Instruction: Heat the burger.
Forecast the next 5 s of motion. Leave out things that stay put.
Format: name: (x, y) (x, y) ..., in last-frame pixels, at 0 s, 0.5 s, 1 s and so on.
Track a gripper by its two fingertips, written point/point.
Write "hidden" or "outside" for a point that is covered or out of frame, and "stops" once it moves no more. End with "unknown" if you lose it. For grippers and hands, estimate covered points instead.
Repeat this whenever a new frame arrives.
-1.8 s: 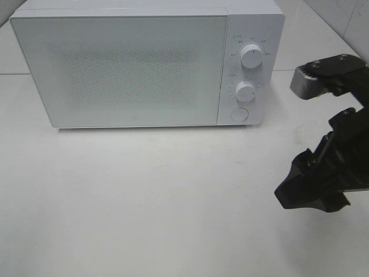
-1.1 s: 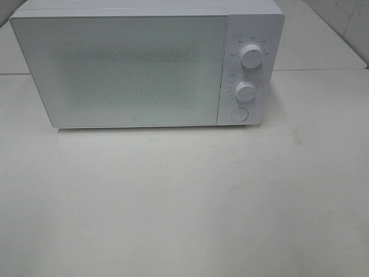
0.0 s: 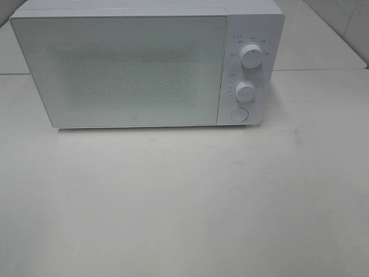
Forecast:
black robot gripper: outside outside outside (347, 55)/(345, 69) (318, 60)/(315, 72) (317, 80)/(313, 90) (276, 118)/(274, 126) (280, 122)/(278, 129) (283, 126)/(282, 133) (283, 128)/(283, 134) (269, 121)/(268, 128)

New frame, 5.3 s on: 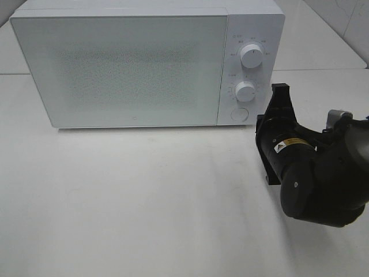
white microwave door: (127, 72) (127, 72) (127, 72) (127, 72) (127, 72) (122, 86) (96, 114) (88, 121) (84, 123) stops
black robot gripper: (259, 117)/(259, 123) (251, 117)/(250, 123) (247, 115)/(246, 120) (243, 113)/(243, 118) (239, 112)/(239, 116) (239, 111)/(239, 116) (239, 111)/(239, 116) (235, 119)/(234, 125) (232, 128)/(232, 135) (234, 138)/(237, 146) (243, 138)/(245, 152)

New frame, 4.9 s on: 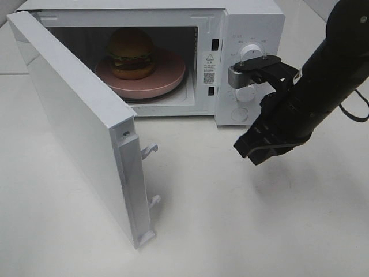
black robot gripper: (236, 145)/(242, 155) (262, 118)/(254, 144) (257, 98)/(260, 143) (238, 92)/(242, 143) (211, 82)/(215, 134) (181, 72)/(185, 119) (161, 69)/(163, 114) (155, 69)/(156, 112) (148, 69)/(149, 110) (143, 74)/(143, 107) (141, 87)/(141, 98)

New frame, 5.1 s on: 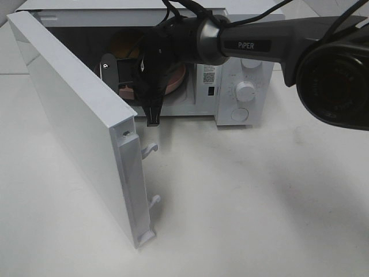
pink plate: (140, 73) (135, 75) (130, 77) (135, 75) (141, 77) (146, 84) (155, 92) (179, 101) (206, 115) (242, 134) (293, 140)
burger: (130, 55) (125, 57) (121, 59) (123, 59) (127, 60) (130, 66) (137, 72) (163, 77) (190, 87) (221, 101) (268, 104)
black robot gripper: (141, 89)/(141, 96) (140, 91)/(140, 98) (138, 93)/(138, 99) (147, 91)/(147, 97) (157, 93)/(157, 100) (166, 102)/(166, 108) (178, 112)/(178, 119) (202, 124)/(204, 132) (229, 145)/(234, 156) (264, 171)/(270, 186) (309, 178)/(314, 195)

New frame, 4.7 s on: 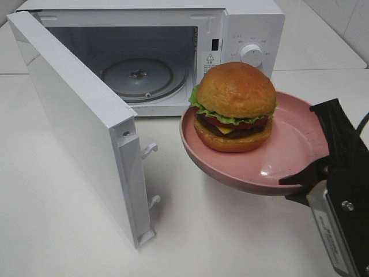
pink plate: (258, 142) (316, 138) (360, 129) (368, 126) hidden hidden hidden hidden hidden (368, 199) (368, 199)
burger: (234, 107) (291, 101) (356, 95) hidden hidden hidden hidden hidden hidden hidden hidden
black robot gripper: (280, 181)/(285, 197) (329, 177)/(334, 193) outside outside outside outside (368, 207)/(368, 217) (368, 209)/(368, 220) (368, 202)/(367, 221) (357, 176)/(350, 205) (300, 162)/(296, 184)

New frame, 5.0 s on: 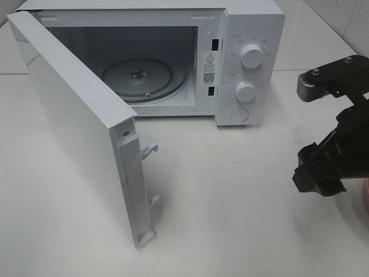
black robot gripper: (300, 162)/(296, 184) (326, 164)/(332, 182) outside outside outside outside outside outside outside outside outside

